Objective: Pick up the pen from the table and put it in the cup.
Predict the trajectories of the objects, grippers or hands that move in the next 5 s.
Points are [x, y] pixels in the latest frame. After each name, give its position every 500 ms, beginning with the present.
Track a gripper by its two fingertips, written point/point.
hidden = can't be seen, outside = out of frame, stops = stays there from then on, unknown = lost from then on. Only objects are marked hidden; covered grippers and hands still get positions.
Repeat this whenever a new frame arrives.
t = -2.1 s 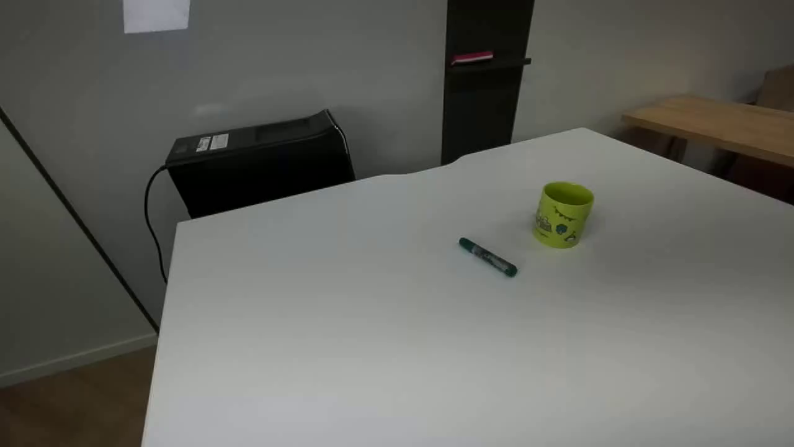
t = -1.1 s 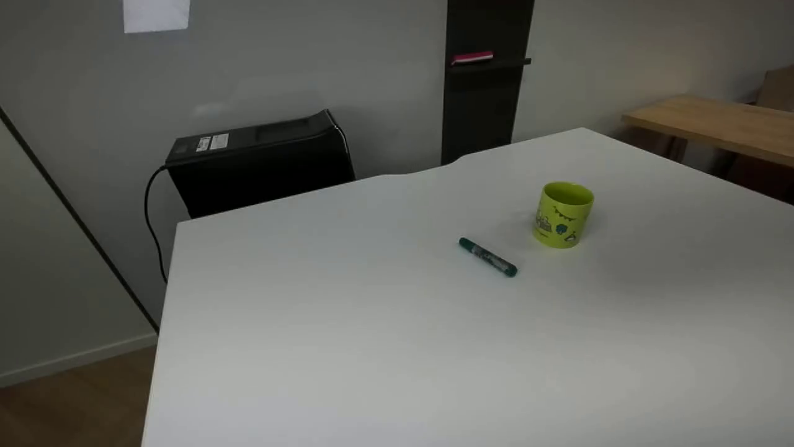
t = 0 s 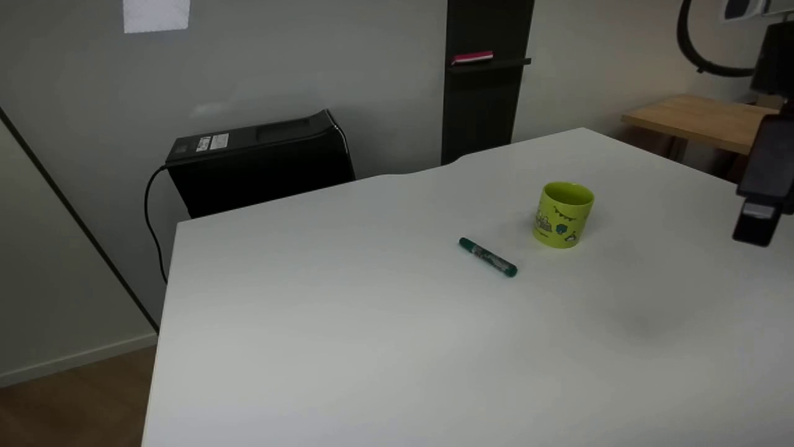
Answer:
gripper: [776, 208]/[751, 237] [774, 207]/[749, 235] [774, 207]/[750, 235] [730, 188]/[700, 210] [656, 165]/[624, 183] [600, 180]/[573, 201] [564, 199]/[541, 225] [549, 210]/[525, 235] [547, 214]/[522, 239] [547, 215]/[522, 240] [547, 230]/[523, 256]

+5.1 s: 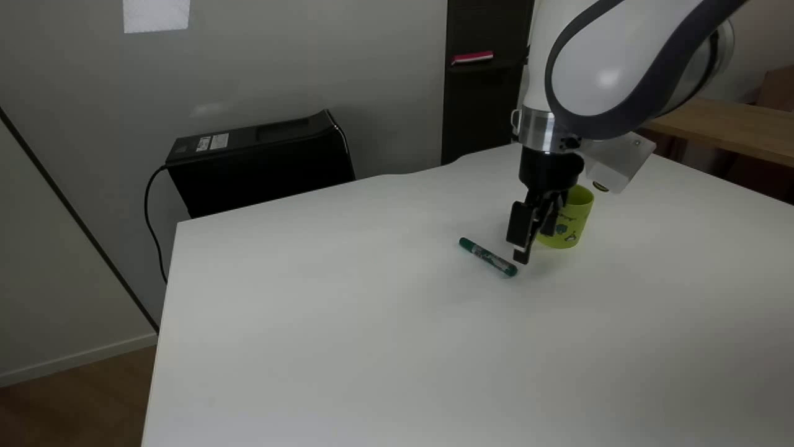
green marker pen: [488, 257] [488, 257] [488, 257] [489, 256] [495, 252] [506, 244] [509, 236] [496, 215] [496, 189] [524, 166] [547, 166]
gripper: [546, 234]/[522, 259] [533, 257]/[511, 285] [528, 259]/[508, 288] [523, 245]/[501, 272] [517, 250]/[501, 268] [523, 251]/[516, 259] [531, 249]/[524, 256] [507, 222]/[499, 228] [507, 199]/[499, 205] [540, 176]/[531, 180] [562, 175]/[551, 177]

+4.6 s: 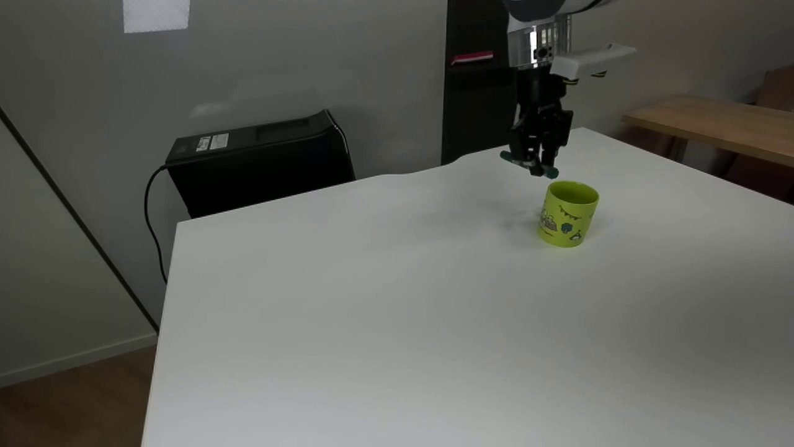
green marker pen: [530, 164] [552, 166] [579, 169] [582, 164] [596, 175] [609, 188] [616, 198] [616, 197] [605, 187] [590, 177] [574, 180]
gripper: [545, 174]/[536, 178] [568, 176]/[557, 178] [596, 180]/[584, 179] [599, 175]/[586, 172] [614, 184]/[600, 182] [629, 197]/[614, 195] [637, 209]/[622, 206] [638, 216]/[623, 213] [622, 199]/[609, 196] [603, 191]/[591, 188] [587, 196]/[574, 192]

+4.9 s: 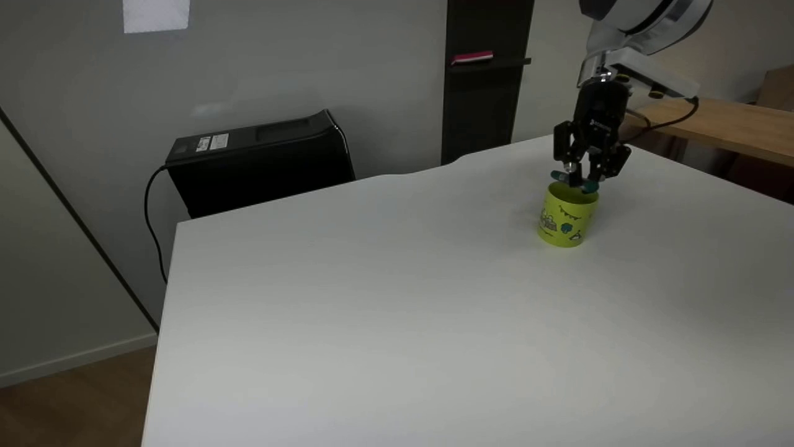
green marker pen: [574, 181] [569, 172] [571, 178] [576, 186] [585, 196] [594, 198] [599, 200] [593, 196] [585, 196] [577, 208] [574, 211]
gripper: [588, 196]/[575, 191] [581, 186]/[568, 181] [583, 188]/[569, 183] [588, 199]/[574, 194] [598, 209]/[583, 204] [609, 214]/[594, 209] [613, 215]/[598, 209] [604, 210]/[590, 204] [603, 202]/[589, 195] [616, 204]/[585, 188] [623, 201]/[578, 185]

